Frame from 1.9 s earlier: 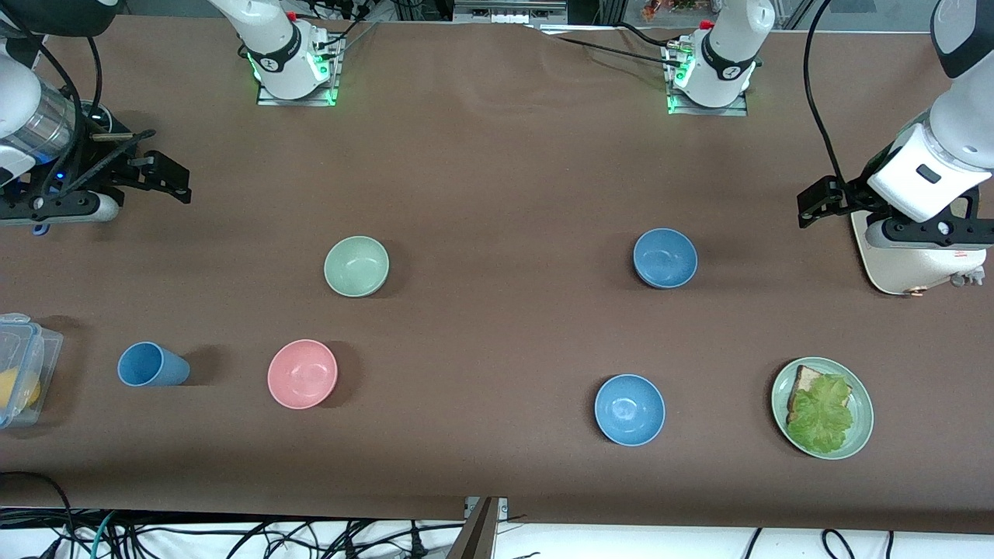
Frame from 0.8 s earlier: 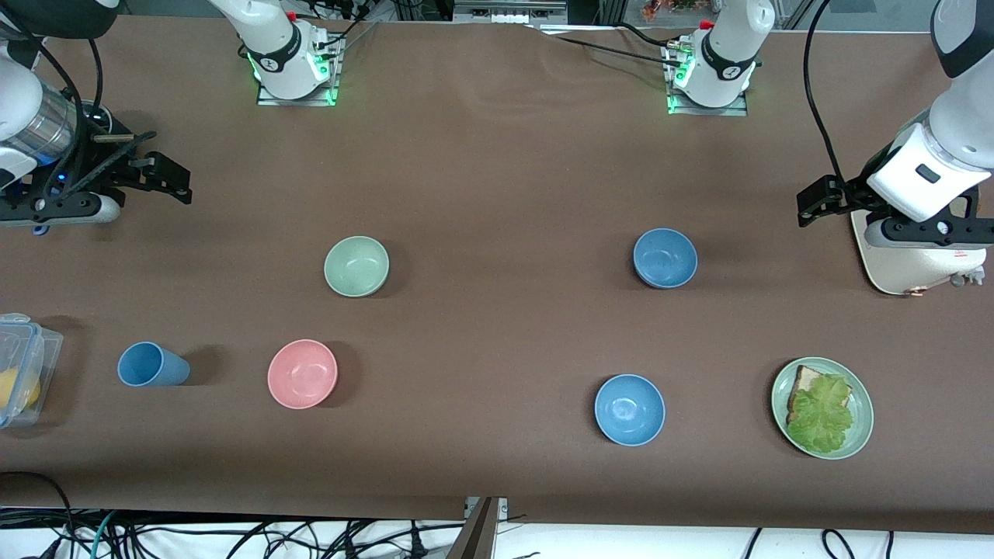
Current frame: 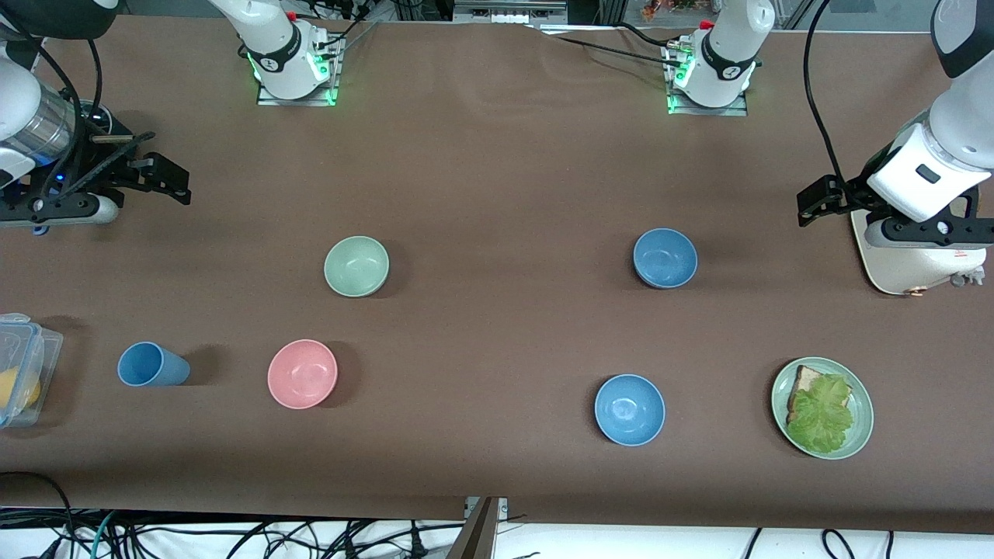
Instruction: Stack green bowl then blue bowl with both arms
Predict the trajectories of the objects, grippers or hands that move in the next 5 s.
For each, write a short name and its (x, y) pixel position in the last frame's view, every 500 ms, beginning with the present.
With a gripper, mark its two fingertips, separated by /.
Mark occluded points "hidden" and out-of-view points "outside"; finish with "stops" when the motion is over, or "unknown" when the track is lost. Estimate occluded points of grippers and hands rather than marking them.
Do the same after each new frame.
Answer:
robot's right gripper: (130, 197)/(190, 195) (130, 199)/(190, 197) (132, 202)/(192, 200) (132, 202)/(192, 200) (132, 202)/(192, 200) (132, 202)/(192, 200) (132, 202)/(192, 200) (132, 202)/(192, 200) (148, 214)/(206, 210) (189, 230)/(241, 224) (273, 243)/(316, 238)

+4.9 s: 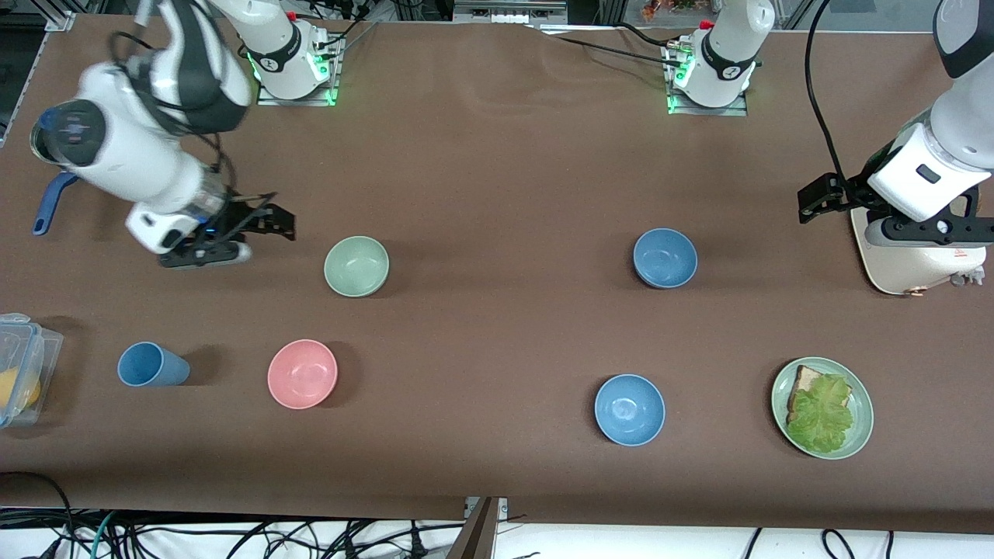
green bowl: (356, 266) (356, 266) (356, 266) (392, 266) (439, 267) (485, 267) (525, 286) stops
robot's left gripper: (803, 216)/(866, 218) (803, 216)/(866, 218) (804, 216)/(866, 218) (804, 216)/(866, 217) (803, 216)/(866, 217) (803, 216)/(866, 217) (803, 215)/(866, 217) (801, 215)/(863, 216) (777, 201)/(835, 204) (706, 253)/(751, 259) (660, 252)/(698, 264)
robot's right gripper: (251, 239)/(296, 234) (313, 260)/(352, 255) (321, 267)/(351, 264) (334, 268)/(336, 268) (354, 272)/(356, 271) (452, 267)/(454, 267) (497, 282)/(498, 282) (492, 291)/(500, 291) (446, 302)/(486, 308) (309, 295)/(358, 301) (213, 216)/(268, 222)

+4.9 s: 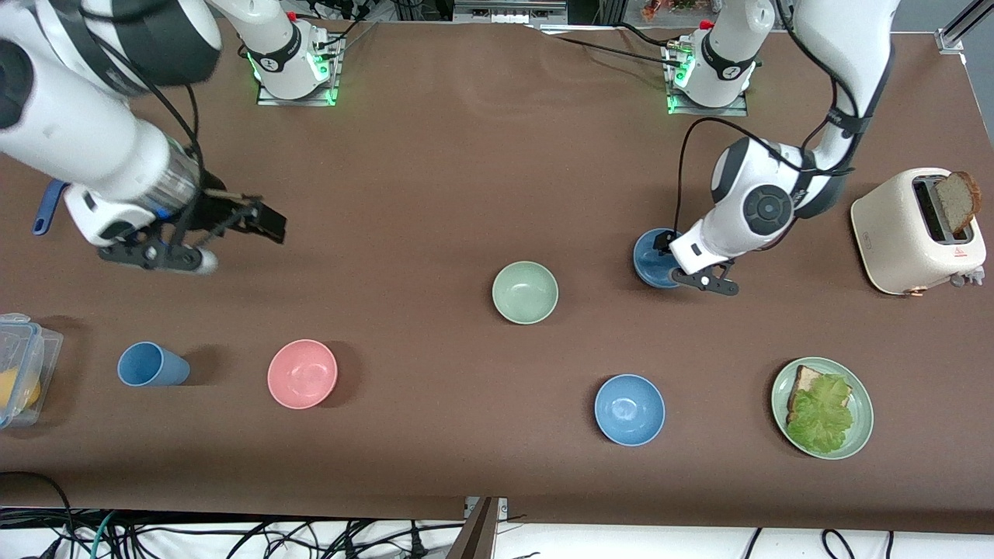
blue bowl: (665, 258) (665, 258) (663, 255) (659, 252) (574, 258) (535, 280) (531, 285) stops
robot's left gripper: (662, 251)/(702, 262) (668, 261)/(692, 269) (683, 270)/(686, 271) (687, 263)/(690, 264) (595, 271)/(597, 272) (560, 288)/(562, 289) (541, 288)/(546, 289) (534, 295)/(565, 304) (602, 301)/(645, 308) (702, 266)/(758, 274) (841, 216)/(903, 213)
robot's right gripper: (228, 227)/(283, 234) (169, 216)/(226, 220) (161, 216)/(218, 218) (132, 219)/(191, 217) (115, 217)/(175, 212) stops

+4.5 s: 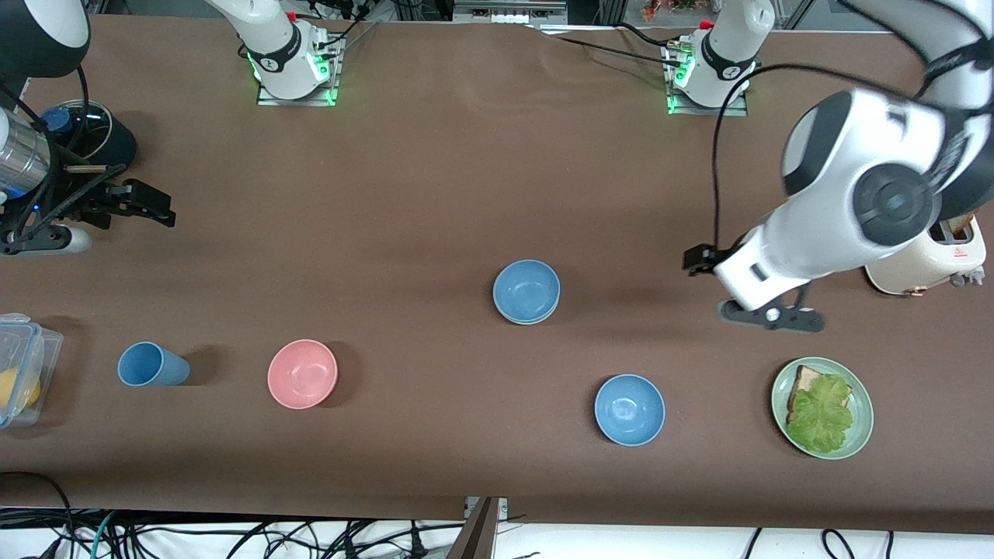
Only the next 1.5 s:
robot's left gripper: (690, 271)/(744, 279) (838, 220)/(901, 218) (825, 208)/(884, 206) (834, 208)/(892, 206)

